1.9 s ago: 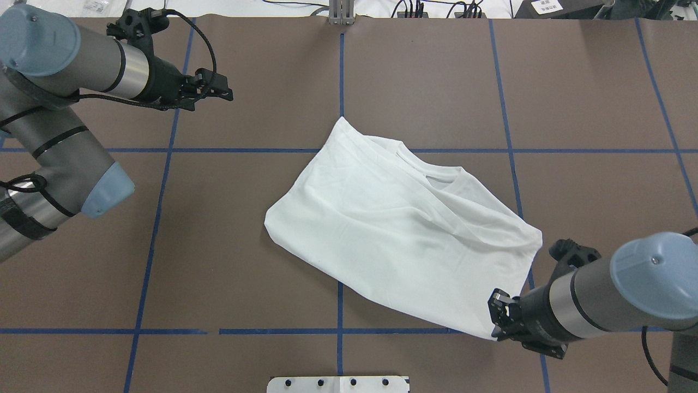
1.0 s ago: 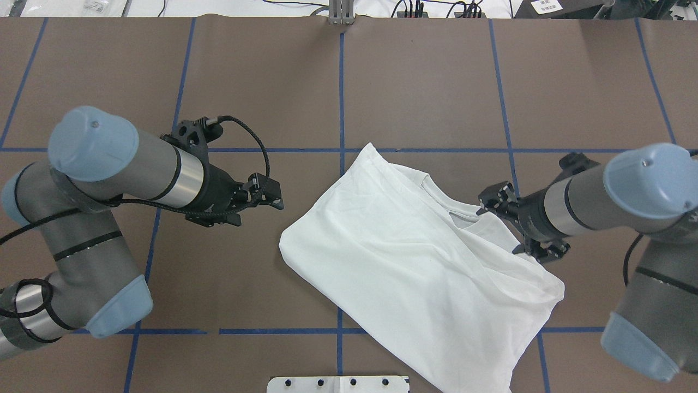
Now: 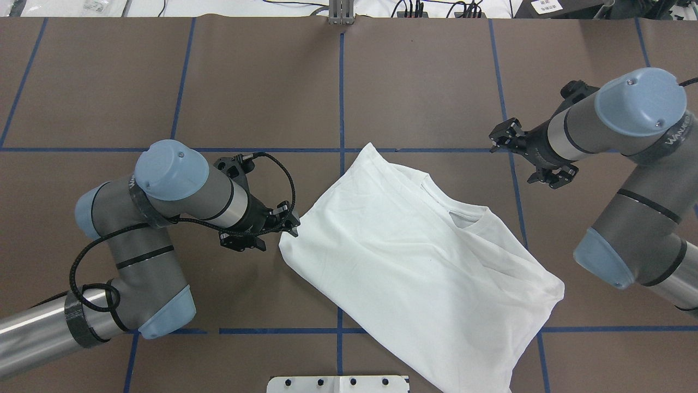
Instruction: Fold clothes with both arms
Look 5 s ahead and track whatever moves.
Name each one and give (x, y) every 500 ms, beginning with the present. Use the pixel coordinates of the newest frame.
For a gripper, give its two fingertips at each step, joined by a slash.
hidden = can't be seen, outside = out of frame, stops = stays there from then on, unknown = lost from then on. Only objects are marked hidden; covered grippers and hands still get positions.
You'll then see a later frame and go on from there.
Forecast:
white t-shirt: (423, 272) (423, 272) (421, 270) (389, 242) (357, 215) (325, 187) (311, 156) stops
robot's left gripper: (266, 246)/(295, 233) (274, 250)/(295, 242) (277, 254)/(294, 247) (287, 243)/(287, 243) (253, 182)/(253, 182) (248, 81)/(248, 81) (253, 45)/(256, 44) (237, 54)/(256, 49) (220, 73)/(239, 68) (204, 82)/(224, 77) (193, 91)/(213, 84)
robot's right gripper: (494, 150)/(528, 178) (495, 151)/(529, 178) (496, 152)/(530, 179) (496, 153)/(530, 180) (496, 153)/(530, 180) (485, 154)/(519, 181) (457, 158)/(491, 184) (415, 170)/(451, 194) (368, 184)/(407, 203) (353, 213)/(390, 209) (342, 242)/(369, 229)

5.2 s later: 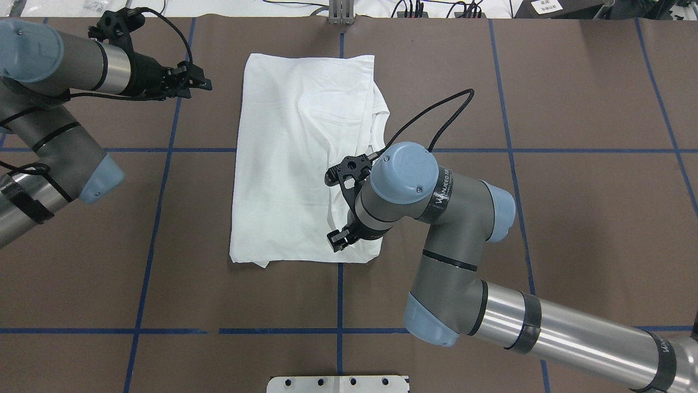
robot's right gripper: (340, 246)/(364, 233) (347, 251)/(360, 244) (365, 252)/(366, 252) (379, 257)/(379, 257) (370, 259)/(386, 254) (354, 234)/(394, 246) (360, 229)/(392, 255) (360, 233)/(388, 258) (359, 231)/(384, 254) (362, 233)/(380, 250) (362, 233)/(376, 246)

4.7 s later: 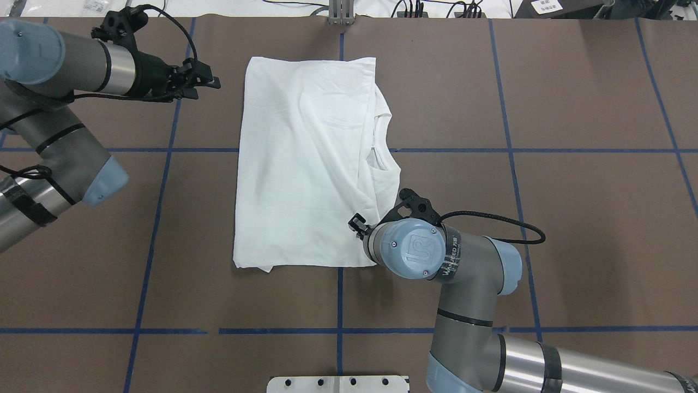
white t-shirt: (313, 164) (313, 164) (313, 164) (313, 164) (325, 180) (337, 196) (338, 197) (338, 198) (338, 198) (340, 202) (344, 211)
robot's left gripper: (199, 94)/(219, 84) (198, 94)/(219, 84) (199, 93)/(220, 83) (209, 101)/(230, 88) (238, 175)/(258, 158) (254, 266)/(278, 248) (258, 310)/(284, 293) (258, 311)/(282, 295) (256, 306)/(276, 293) (267, 300)/(267, 300) (279, 302)/(279, 301)
robot's right gripper: (362, 233)/(380, 249) (366, 235)/(373, 243) (368, 238)/(370, 239) (371, 240)/(373, 241) (384, 258)/(386, 260) (397, 267)/(399, 268) (398, 269)/(400, 270) (398, 270)/(399, 272) (397, 270)/(399, 272) (397, 271)/(399, 272) (401, 287)/(403, 289)

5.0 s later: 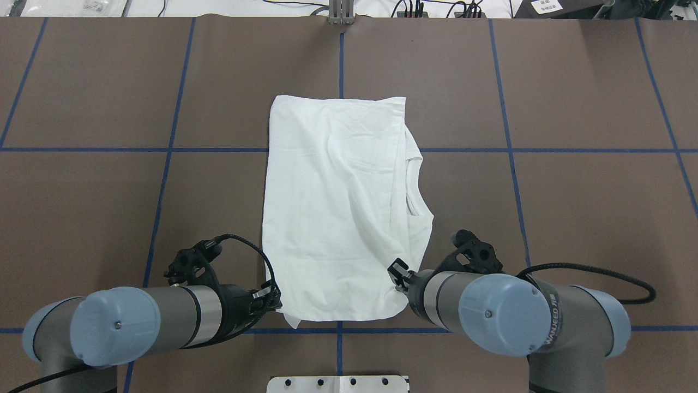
white t-shirt: (344, 211) (349, 218) (353, 217) (353, 199) (353, 182) (352, 170) stops
robot's left gripper: (277, 301)/(278, 301) (289, 301)/(289, 301) (289, 218)/(290, 217) (274, 154)/(274, 153) (278, 133)/(278, 133) (263, 110)/(276, 102) (250, 103)/(271, 91) (219, 102)/(243, 98) (146, 97)/(169, 102) (41, 80)/(66, 90) outside/(20, 89)
robot's right gripper: (400, 285)/(402, 287) (412, 294)/(413, 296) (417, 238)/(418, 240) (413, 179)/(414, 182) (407, 149)/(409, 151) (405, 95)/(418, 106) (432, 57)/(464, 79) (512, 66)/(549, 77) (609, 71)/(649, 70) (672, 88)/outside outside

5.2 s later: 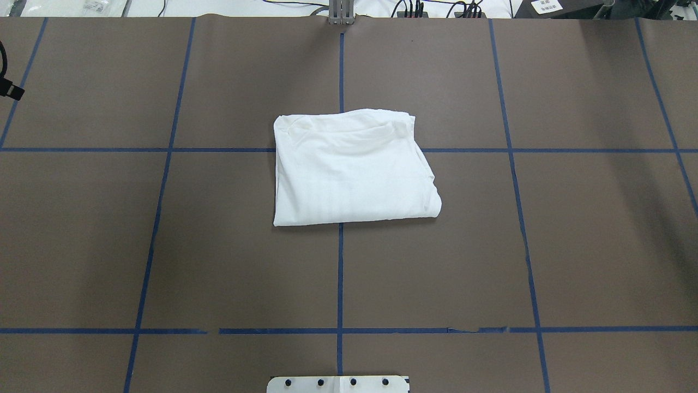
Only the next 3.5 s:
robot's left gripper: outside/(16, 102) outside/(4, 120) outside outside stops

